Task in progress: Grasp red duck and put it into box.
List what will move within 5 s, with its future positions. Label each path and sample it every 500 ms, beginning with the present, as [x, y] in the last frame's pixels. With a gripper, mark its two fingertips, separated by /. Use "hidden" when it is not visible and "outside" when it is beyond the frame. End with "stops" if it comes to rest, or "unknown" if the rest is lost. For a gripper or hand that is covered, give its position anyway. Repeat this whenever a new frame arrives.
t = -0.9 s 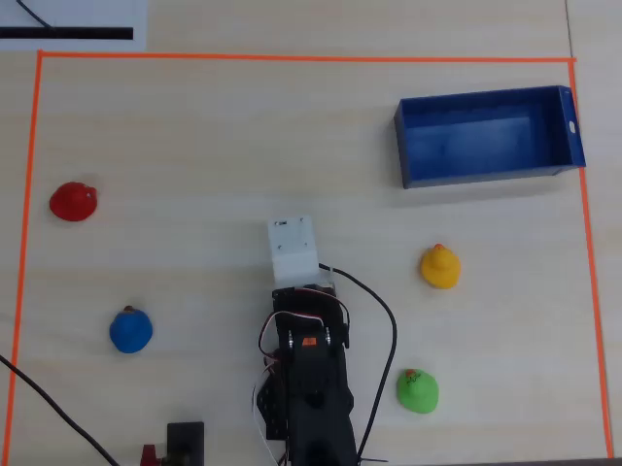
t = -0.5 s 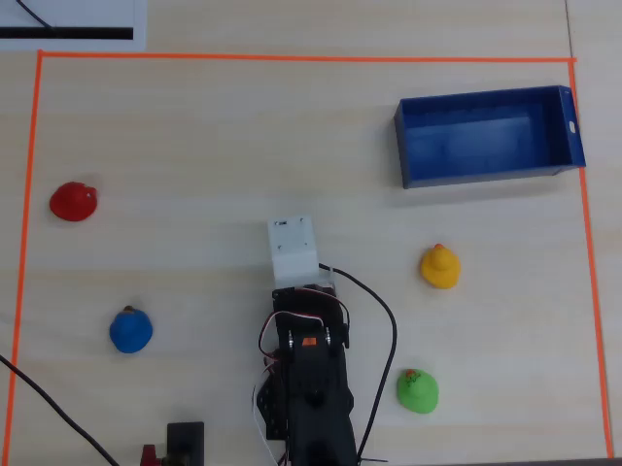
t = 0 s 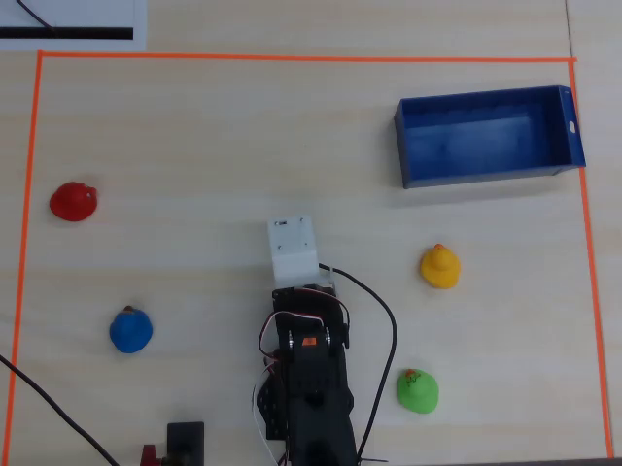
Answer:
gripper: [303, 290]/[299, 291] [303, 290]/[299, 291] [303, 290]/[299, 291] [303, 290]/[299, 291] [298, 290]/[297, 290] [175, 199]/[162, 205] [51, 212]/[26, 236] [56, 168]/[30, 187] [79, 164]/[36, 188] [86, 166]/[46, 188] [100, 185]/[74, 200]

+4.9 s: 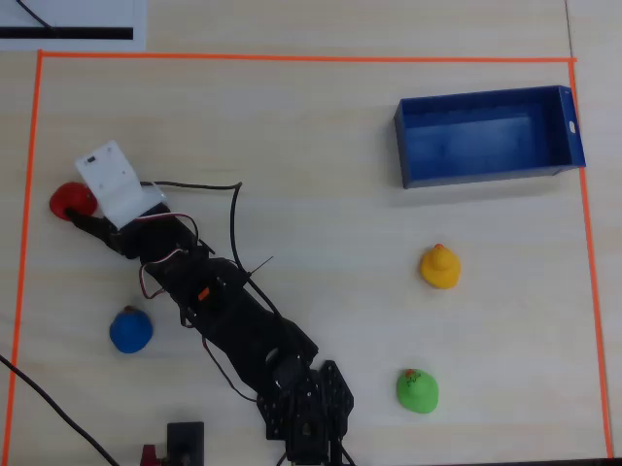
red duck: [73, 201] [75, 196] [178, 136] [282, 75] [353, 85] [417, 113] [468, 136] [471, 139] stops
gripper: [101, 184]/[70, 202] [100, 180]/[85, 190] [123, 165]/[117, 169] [269, 70]/[261, 69] [468, 108]/[463, 103] [467, 129]/[463, 124] [484, 147]/[473, 135] [473, 118]/[473, 118] [307, 223]/[307, 223] [302, 286]/[302, 286] [303, 290]/[303, 290]

